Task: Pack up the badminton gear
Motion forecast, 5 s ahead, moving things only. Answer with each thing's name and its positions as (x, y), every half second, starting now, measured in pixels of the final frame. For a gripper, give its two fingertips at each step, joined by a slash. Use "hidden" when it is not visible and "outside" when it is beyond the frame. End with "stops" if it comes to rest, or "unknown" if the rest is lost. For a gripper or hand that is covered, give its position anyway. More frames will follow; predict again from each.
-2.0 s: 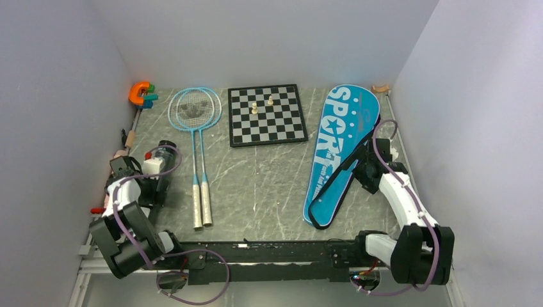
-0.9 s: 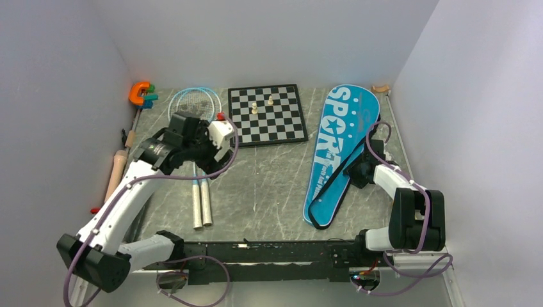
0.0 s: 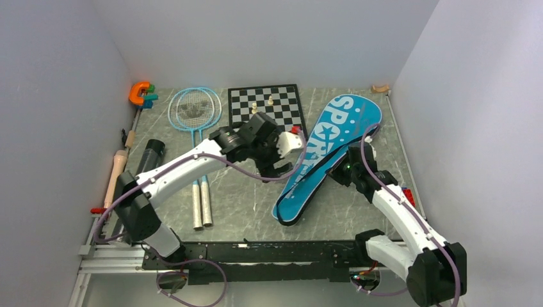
robot's left gripper: (272, 154)/(279, 178) (295, 181)/(299, 204) (295, 192)/(298, 211) (293, 203)/(293, 203) (291, 202)/(291, 202) (292, 198)/(292, 198) (292, 186)/(292, 186) (292, 186)/(292, 186) (292, 184)/(292, 184) (286, 175)/(286, 175) (285, 177)/(285, 177)
robot's right gripper: (328, 172)/(328, 172) (321, 174)/(322, 174) (320, 175)/(320, 175) (318, 176)/(319, 176) (314, 175)/(328, 188) (310, 180)/(322, 193) (305, 183)/(315, 191) (298, 182)/(307, 188) (309, 181)/(309, 181) (321, 199)/(325, 202) (325, 178)/(337, 190)

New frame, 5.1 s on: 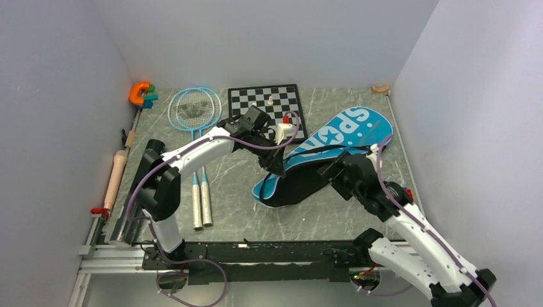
blue racket bag: (325, 156) (325, 159) (325, 163) (325, 166) (321, 171) (315, 173) (298, 158) (261, 146) (216, 134) (172, 122) (159, 120)
robot's left gripper: (285, 177)/(285, 177) (285, 177)/(285, 177) (282, 179)/(282, 179) (303, 161)/(306, 183) (312, 159)/(318, 181) (315, 174)/(315, 174) (306, 158)/(306, 158) (234, 112)/(234, 112) (161, 104)/(161, 104) (141, 115)/(141, 115) (140, 120)/(140, 120)
robot's right gripper: (321, 170)/(334, 183) (330, 156)/(337, 170) (337, 159)/(337, 160) (336, 155)/(336, 155) (329, 156)/(329, 156) (327, 156)/(327, 156) (319, 141)/(322, 143) (297, 119)/(309, 124) (225, 165)/(243, 160) (187, 172)/(202, 165) (188, 171)/(202, 165)

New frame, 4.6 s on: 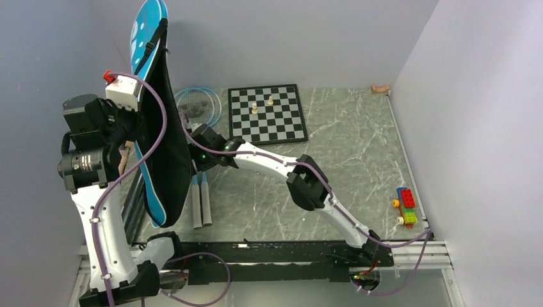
blue racket bag: (159, 119) (159, 120) (159, 122) (161, 126) (165, 133) (177, 146) (189, 153) (195, 151) stops
blue badminton racket: (193, 153) (193, 153) (195, 153) (199, 152) (215, 149) (246, 148) (255, 158) (242, 179) (231, 177) (214, 162) (207, 151)
blue badminton racket: (202, 151) (205, 150) (207, 149) (214, 146) (226, 141) stops
robot's left gripper: (141, 117)/(141, 117) (140, 120)/(140, 120) (139, 121)/(139, 121) (140, 123)/(140, 123) (147, 131)/(147, 131) (159, 137)/(159, 137) (178, 140)/(178, 140) (185, 138)/(185, 138) (190, 139)/(190, 139) (197, 141)/(197, 141) (201, 146)/(201, 146)
robot's right gripper: (186, 173)/(200, 167) (189, 169)/(202, 163) (192, 173)/(202, 168) (206, 174)/(206, 174) (220, 163)/(220, 162) (266, 167)/(266, 167) (269, 187)/(269, 187) (264, 203)/(265, 203) (239, 200)/(239, 200) (226, 175)/(226, 175) (216, 163)/(217, 163)

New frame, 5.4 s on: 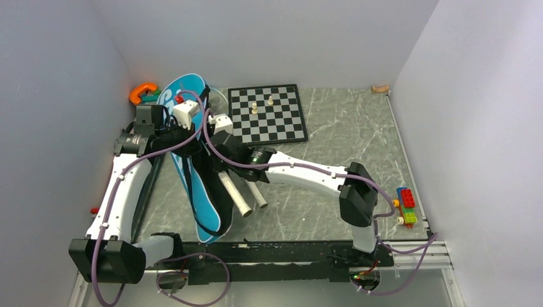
blue racket bag: (198, 154) (205, 160) (192, 157) (185, 155) (189, 156) (188, 157) (188, 154) (186, 153) (184, 154) stops
blue badminton racket: (204, 145) (214, 160) (200, 157) (194, 154) (200, 158) (200, 158) (200, 156) (198, 155) (196, 156) stops
blue badminton racket: (226, 141) (226, 141) (226, 141) (226, 141) (224, 143) (220, 147) (219, 153) (220, 155) stops
robot's left gripper: (202, 148)/(202, 148) (200, 149)/(200, 149) (181, 145)/(181, 145) (176, 141)/(176, 141) (176, 143)/(176, 143) (176, 143)/(176, 143) (176, 142)/(176, 142) (175, 140)/(175, 140) (173, 144)/(173, 144) stops
robot's right gripper: (210, 160)/(213, 159) (202, 162)/(213, 157) (237, 139)/(250, 137) (235, 169)/(251, 163) (228, 167)/(238, 162) (229, 167)/(230, 167) (226, 141)/(226, 141) (234, 145)/(238, 143) (229, 168)/(239, 160) (219, 166)/(228, 158) (228, 164)/(229, 164)

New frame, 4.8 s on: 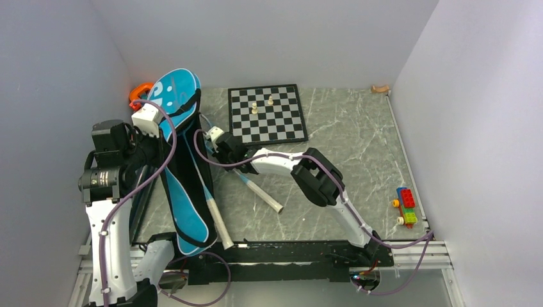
blue racket bag: (182, 158) (186, 156) (199, 156) (236, 165) (269, 177) (286, 160) (301, 144) (303, 142) (302, 146) (298, 152) (296, 157)
blue badminton racket: (194, 160) (197, 159) (211, 158) (250, 165) (280, 183) (293, 167) (306, 152) (308, 150) (307, 152) (306, 158) (303, 164)
blue badminton racket: (220, 155) (241, 146) (279, 134) (340, 155) (362, 165) (367, 185) (372, 207) (356, 208) (332, 202) (321, 186) (307, 172)
robot's left gripper: (172, 147)/(172, 147) (173, 147)/(173, 147) (190, 145)/(190, 145) (231, 150)/(231, 150) (269, 160)/(269, 160) (298, 147)/(298, 147) (304, 140)/(304, 140) (305, 138)/(305, 138) (306, 144)/(306, 144) (301, 155)/(301, 155) (299, 158)/(299, 158)
robot's right gripper: (224, 162)/(224, 162) (234, 147)/(234, 147) (284, 134)/(284, 134) (344, 156)/(344, 156) (363, 163)/(363, 163) (366, 173)/(366, 173) (370, 193)/(370, 193) (353, 198)/(353, 198) (324, 195)/(325, 195) (320, 180)/(321, 180) (310, 168)/(310, 168)

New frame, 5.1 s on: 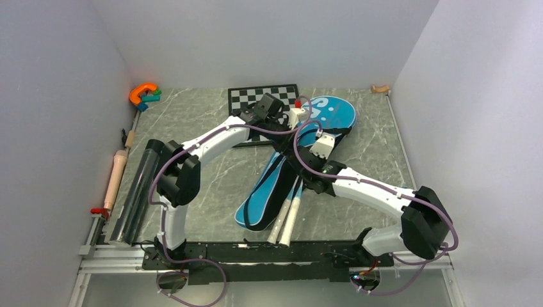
blue racket bag: (296, 158) (292, 158) (288, 161) (288, 162) (291, 169) (295, 173) (301, 176) (301, 177) (298, 179) (299, 180) (290, 174)
blue badminton racket: (302, 165) (300, 163) (297, 166) (296, 168) (298, 172) (300, 178) (305, 179) (305, 180) (301, 182) (302, 184) (293, 179)
blue badminton racket: (305, 170) (302, 165) (304, 171) (302, 174) (300, 176) (300, 180) (306, 181) (305, 182) (301, 184) (302, 186) (293, 181)
robot's left gripper: (299, 159)/(299, 159) (296, 159)/(296, 159) (295, 165)/(295, 165) (293, 167)/(293, 167) (291, 168)/(296, 181) (306, 173)/(309, 192) (303, 182)/(309, 203) (303, 184)/(309, 200) (302, 175)/(312, 191) (303, 182)/(303, 182) (291, 179)/(291, 179)
robot's right gripper: (307, 166)/(308, 166) (298, 161)/(305, 163) (307, 155)/(321, 163) (309, 161)/(318, 168) (311, 161)/(311, 161) (316, 163)/(316, 163) (316, 161)/(316, 161) (318, 159)/(318, 159) (312, 159)/(312, 159) (313, 160)/(318, 165) (341, 135)/(350, 146)

